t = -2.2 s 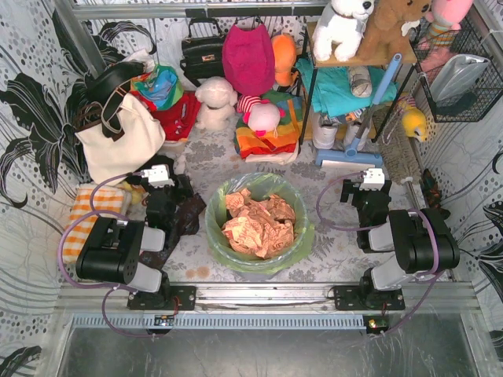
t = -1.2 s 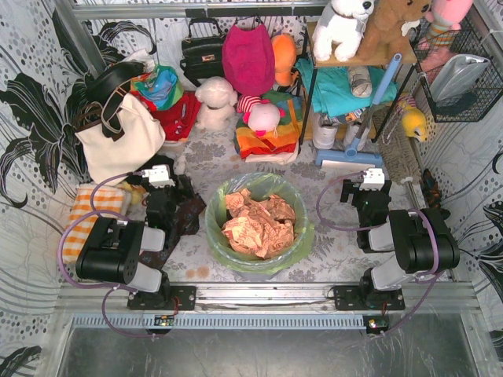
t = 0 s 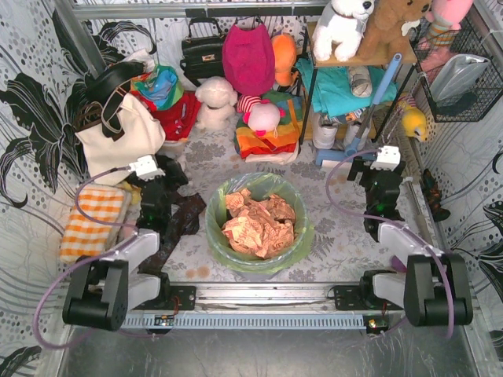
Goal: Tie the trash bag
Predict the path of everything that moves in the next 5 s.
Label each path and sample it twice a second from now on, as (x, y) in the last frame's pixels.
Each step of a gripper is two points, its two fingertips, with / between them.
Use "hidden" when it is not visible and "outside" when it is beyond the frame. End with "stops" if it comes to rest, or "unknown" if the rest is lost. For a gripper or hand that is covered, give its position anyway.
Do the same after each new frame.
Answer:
green trash bag with crumpled paper: (259, 223) (259, 223) (259, 223) (259, 223) (259, 223) (259, 223) (259, 223) (259, 223) (261, 218) (265, 204) (269, 190)
blue trash bin: (256, 228) (256, 228) (256, 228) (256, 228) (256, 228) (256, 228) (256, 228) (257, 227) (259, 223) (263, 209) (268, 195)
robot's left gripper: (151, 170)/(177, 163) (159, 178)/(181, 165) (183, 201)/(204, 189) (179, 184)/(201, 176) (193, 191)/(216, 188) (203, 201)/(215, 201) (206, 206)/(213, 207) (210, 210)/(214, 210) (213, 207)/(213, 207) (217, 193)/(217, 193) (226, 174)/(226, 174)
robot's right gripper: (357, 158)/(385, 161) (346, 164)/(374, 167) (331, 176)/(353, 181) (309, 184)/(328, 184) (290, 202)/(307, 199) (293, 204)/(307, 203) (294, 209)/(305, 208) (297, 209)/(300, 209) (296, 205)/(297, 205) (300, 189)/(301, 189) (307, 170)/(308, 170)

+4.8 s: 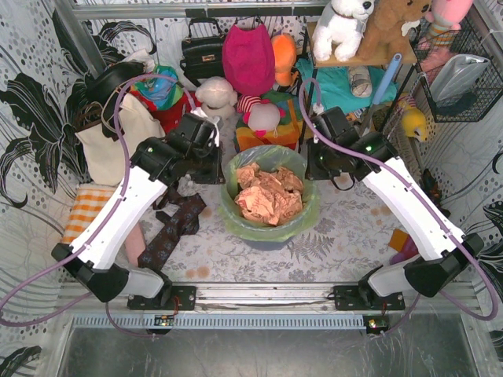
green trash bag with crumpled paper: (269, 193) (270, 183) (269, 180) (269, 179) (269, 179) (269, 179) (269, 179) (273, 178) stops
blue trash bin: (267, 198) (269, 188) (268, 185) (268, 185) (268, 185) (268, 185) (268, 185) (272, 185) stops
robot's left gripper: (224, 182)/(224, 182) (224, 168)/(226, 168) (204, 156)/(216, 155) (197, 200)/(212, 195) (211, 200)/(226, 194) (214, 208)/(223, 204) (212, 195)/(224, 190) (223, 204)/(235, 200) (225, 206)/(238, 200) (231, 204)/(233, 203) (224, 188)/(224, 188)
robot's right gripper: (306, 176)/(307, 176) (307, 165)/(310, 165) (310, 156)/(323, 156) (317, 157)/(332, 157) (318, 160)/(333, 161) (317, 161)/(333, 162) (316, 161)/(332, 162) (316, 164)/(331, 165) (316, 169)/(332, 170) (317, 172)/(332, 173) (330, 168)/(347, 171)

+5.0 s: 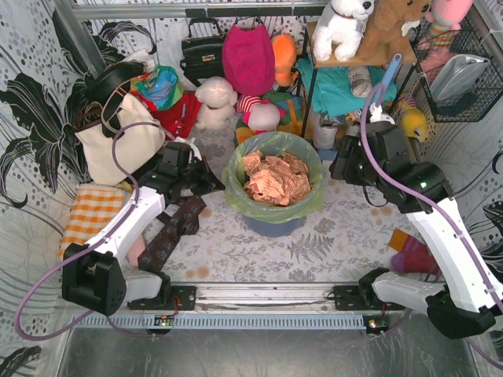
green trash bag with crumpled paper: (275, 177) (272, 178) (273, 180) (274, 179) (276, 179) (276, 180) (276, 179) (271, 179) (266, 179) stops
blue trash bin: (275, 185) (273, 185) (273, 185) (274, 185) (275, 185) (274, 185) (274, 185) (270, 184) (265, 184) stops
robot's left gripper: (224, 187)/(224, 187) (213, 187)/(213, 187) (231, 189)/(231, 189) (234, 191)/(234, 191) (234, 190)/(234, 190) (233, 189)/(233, 189) (233, 188)/(233, 188) (232, 185)/(232, 185) (228, 183)/(228, 183) (219, 183)/(219, 183) (216, 182)/(216, 182)
robot's right gripper: (331, 168)/(348, 171) (330, 186)/(345, 190) (312, 197)/(322, 202) (312, 203)/(318, 206) (321, 208)/(321, 208) (319, 196)/(325, 198) (315, 188)/(321, 190) (318, 182)/(318, 182) (306, 181)/(306, 181) (303, 177)/(303, 177) (313, 177)/(313, 177)

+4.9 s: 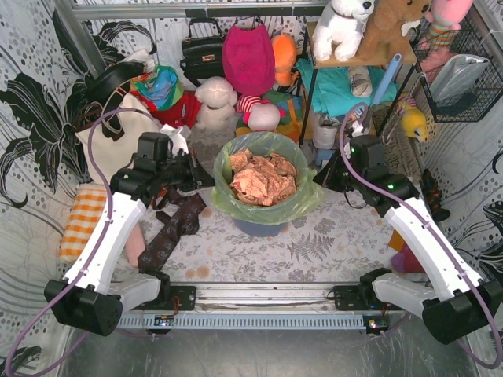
robot's left gripper: (217, 183)/(217, 183) (214, 172)/(214, 172) (213, 173)/(213, 173) (213, 173)/(213, 173) (213, 173)/(213, 173) (213, 173)/(213, 173) (211, 169)/(211, 169) (210, 162)/(210, 162) (207, 161)/(210, 160) (203, 190)/(219, 185) (207, 197)/(222, 192)
robot's right gripper: (313, 178)/(313, 178) (313, 162)/(313, 162) (314, 164)/(317, 165) (309, 174)/(319, 177) (304, 184)/(311, 186) (304, 187)/(304, 187) (310, 169)/(310, 169) (308, 154)/(308, 154) (299, 142)/(299, 142) (302, 156)/(302, 156) (303, 157)/(303, 157)

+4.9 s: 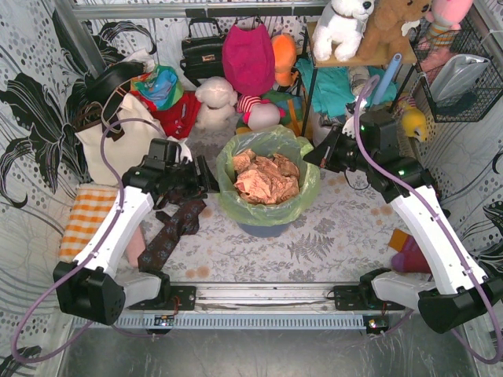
green trash bag with crumpled paper: (268, 176) (268, 176) (268, 175) (265, 173) (263, 170) (264, 163) (265, 159) (260, 155) (258, 154) (262, 148) (260, 142)
blue trash bin: (266, 185) (266, 185) (266, 185) (265, 185) (263, 184) (263, 181) (263, 180) (256, 180) stops
robot's left gripper: (207, 196)/(223, 191) (206, 195)/(221, 190) (219, 193)/(220, 193) (214, 177)/(214, 177) (213, 161)/(213, 161) (219, 146)/(219, 146) (220, 141)/(220, 141) (218, 119)/(218, 119) (223, 105)/(223, 105) (222, 108)/(222, 108) (205, 91)/(205, 91)
robot's right gripper: (303, 157)/(303, 157) (303, 157)/(303, 157) (304, 157)/(304, 157) (304, 157)/(304, 157) (298, 144)/(298, 144) (293, 116)/(293, 116) (284, 99)/(284, 99) (280, 110)/(280, 110) (279, 118)/(279, 118) (293, 91)/(293, 91) (306, 73)/(306, 73)

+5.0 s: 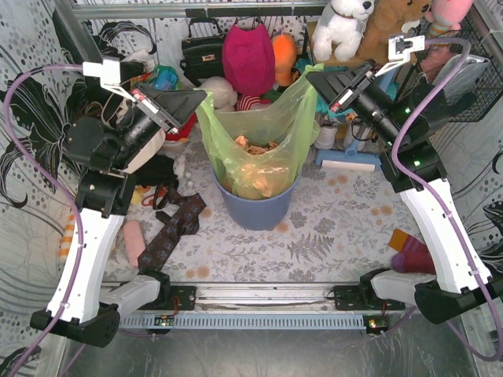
robot's left gripper: (203, 90)/(203, 90) (179, 91)/(179, 91) (197, 90)/(200, 90) (204, 93)/(210, 95) (208, 97)/(214, 101) (211, 102)/(217, 107) (183, 97)/(200, 107) (194, 101)/(211, 113) (202, 107)/(216, 127) (203, 116)/(218, 137) (203, 115)/(217, 137)
robot's right gripper: (308, 72)/(308, 72) (343, 78)/(343, 78) (315, 90)/(329, 87) (263, 99)/(274, 81) (219, 112)/(230, 97) (207, 113)/(213, 106) (209, 112)/(211, 110) (212, 103)/(213, 102) (212, 96)/(215, 92) (214, 109)/(223, 98) (203, 107)/(205, 105)

